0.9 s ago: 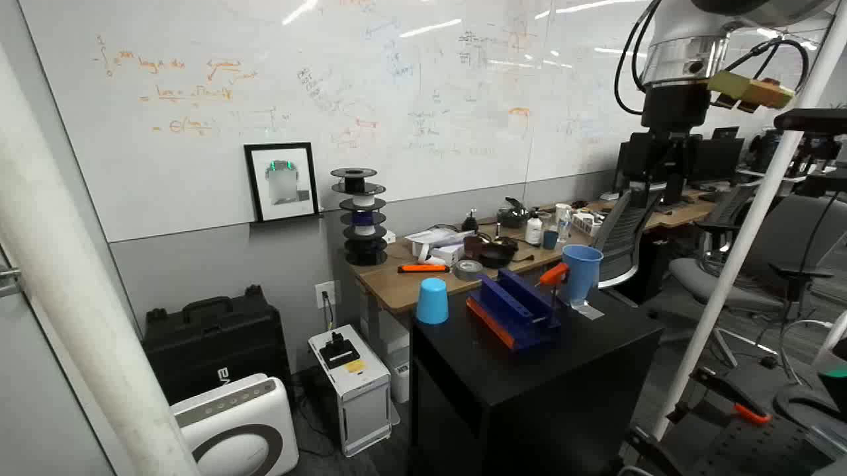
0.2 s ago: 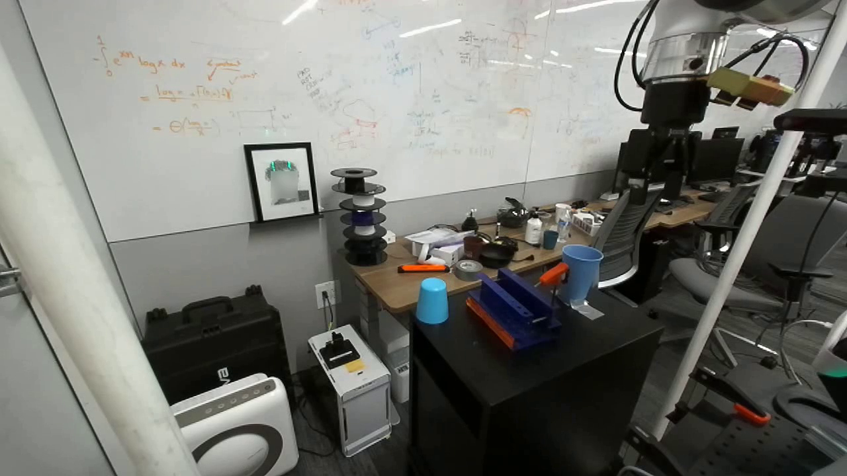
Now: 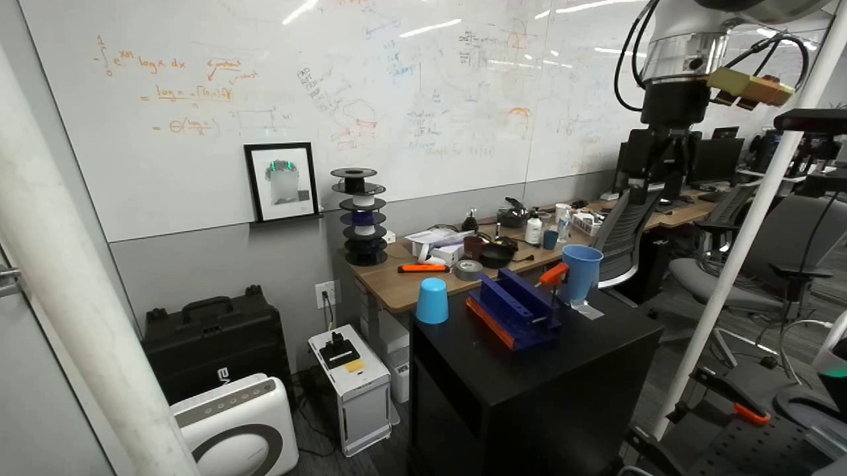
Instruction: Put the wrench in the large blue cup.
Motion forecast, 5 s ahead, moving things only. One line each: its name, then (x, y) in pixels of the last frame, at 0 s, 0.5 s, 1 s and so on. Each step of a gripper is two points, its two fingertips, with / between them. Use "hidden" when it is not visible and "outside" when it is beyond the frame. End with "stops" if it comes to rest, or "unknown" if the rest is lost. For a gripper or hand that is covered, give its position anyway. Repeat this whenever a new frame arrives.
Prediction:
gripper: (669, 199)/(638, 205) (669, 200)/(638, 206) (662, 203)/(647, 219) (587, 206)/(587, 223) (554, 252)/(570, 269) (560, 274)/(576, 284) (556, 274)/(559, 276) (558, 268)/(563, 270) (569, 264)/(570, 264) (556, 255)/(574, 265) (528, 251)/(561, 270)

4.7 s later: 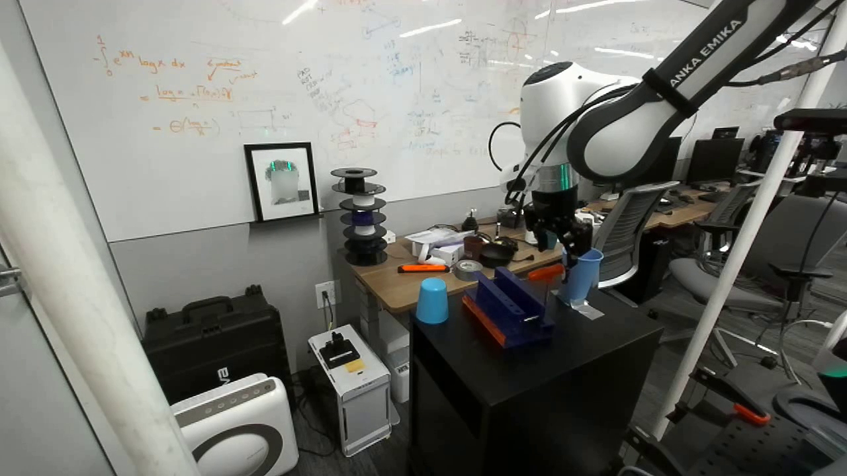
orange T-handle wrench: (545, 287) (545, 287) (544, 287) (543, 281) (555, 255) (579, 203) (589, 200) (591, 220) (591, 245) (576, 263) (569, 264)
gripper: (543, 250)/(570, 265) (523, 260)/(556, 279) (532, 274)/(544, 281) (536, 271)/(544, 276) (548, 247)/(556, 252) (575, 187)/(581, 194) (603, 170)/(606, 176) (590, 200)/(593, 205) (590, 238)/(592, 243) (583, 236)/(583, 248) (601, 209)/(589, 215)

